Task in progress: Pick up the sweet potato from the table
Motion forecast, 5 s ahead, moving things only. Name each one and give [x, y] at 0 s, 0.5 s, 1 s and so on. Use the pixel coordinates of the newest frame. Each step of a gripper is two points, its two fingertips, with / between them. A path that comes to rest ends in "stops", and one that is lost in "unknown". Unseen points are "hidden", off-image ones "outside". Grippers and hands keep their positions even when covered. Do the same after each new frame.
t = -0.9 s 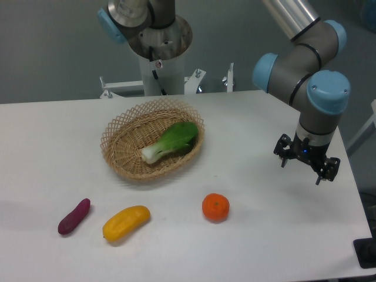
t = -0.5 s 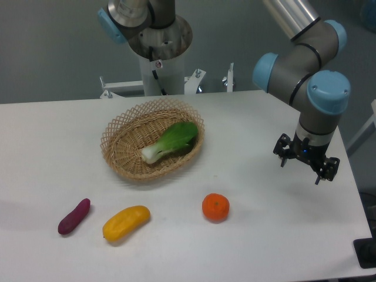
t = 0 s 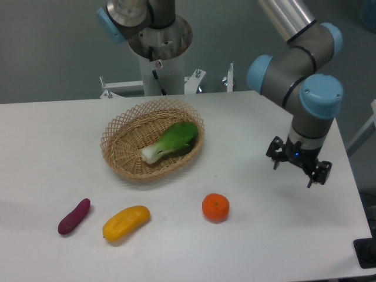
purple sweet potato: [74, 217] [74, 217] [74, 217] [74, 217] [74, 217] [74, 217] [74, 217] [72, 216] [76, 216] [133, 214] [190, 203]
gripper: [309, 184]/[278, 167] [274, 198]/[242, 183] [217, 212]/[185, 198] [162, 221]/[134, 205] [103, 224]/[80, 203] [82, 234]/[60, 213] [80, 231]/[57, 213] [68, 224]/[67, 223] [63, 224]/[63, 224] [121, 226]/[121, 226] [208, 210]/[208, 210]

